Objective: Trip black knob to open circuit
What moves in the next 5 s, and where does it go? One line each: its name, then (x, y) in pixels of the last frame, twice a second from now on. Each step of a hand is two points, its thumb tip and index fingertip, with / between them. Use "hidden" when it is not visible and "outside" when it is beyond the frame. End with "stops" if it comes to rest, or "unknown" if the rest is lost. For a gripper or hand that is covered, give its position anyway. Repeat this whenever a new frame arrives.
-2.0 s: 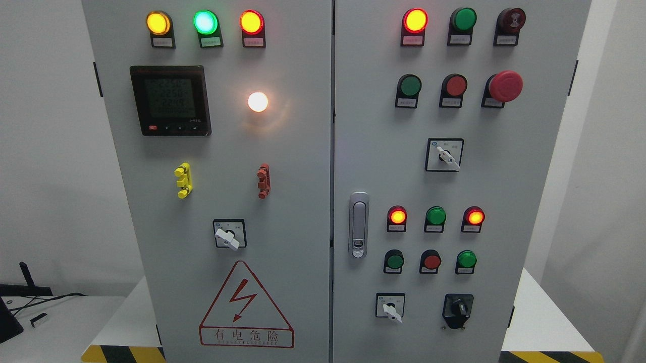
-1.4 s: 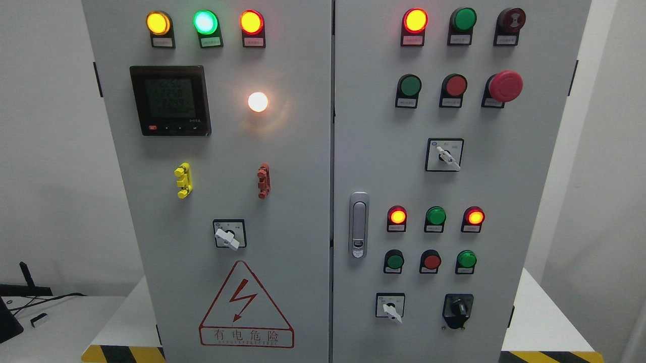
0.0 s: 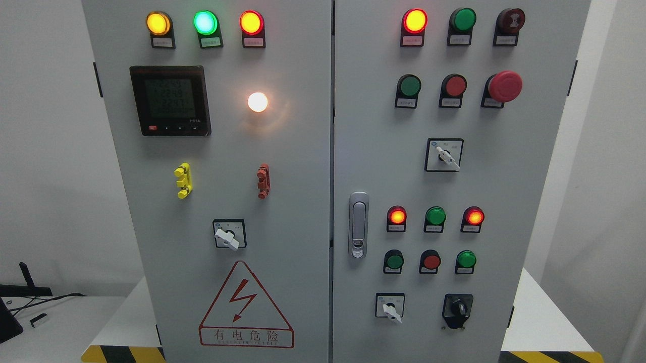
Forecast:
right robot hand: outside outside outside outside outside outside outside (479, 335)/(488, 331) (473, 337)/(483, 330) (468, 334)/(478, 326) (465, 328)/(473, 321)

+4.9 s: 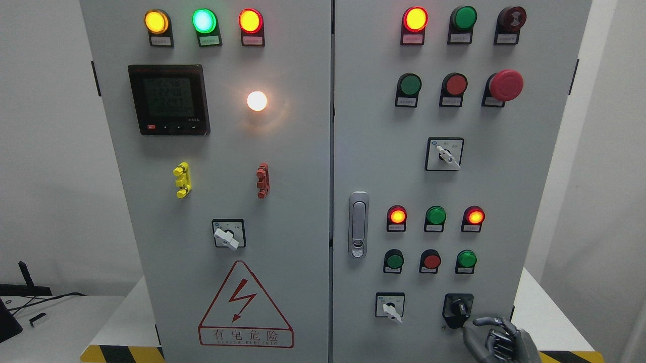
right robot hand: (465, 329)/(474, 322) (462, 325)/(469, 318) (458, 324)/(465, 318) (456, 324)/(464, 318) (454, 323)/(464, 317) (450, 323)/(462, 316) (445, 325)/(459, 316) stops

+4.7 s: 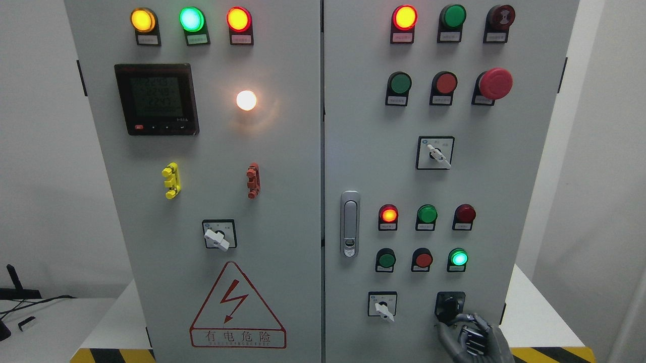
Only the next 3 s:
right robot hand: (440, 326)/(455, 318) (443, 326)/(456, 318) (446, 326)/(457, 319) (449, 326)/(457, 320) (455, 328)/(463, 321) (465, 336)/(473, 333) (473, 346)/(483, 348)

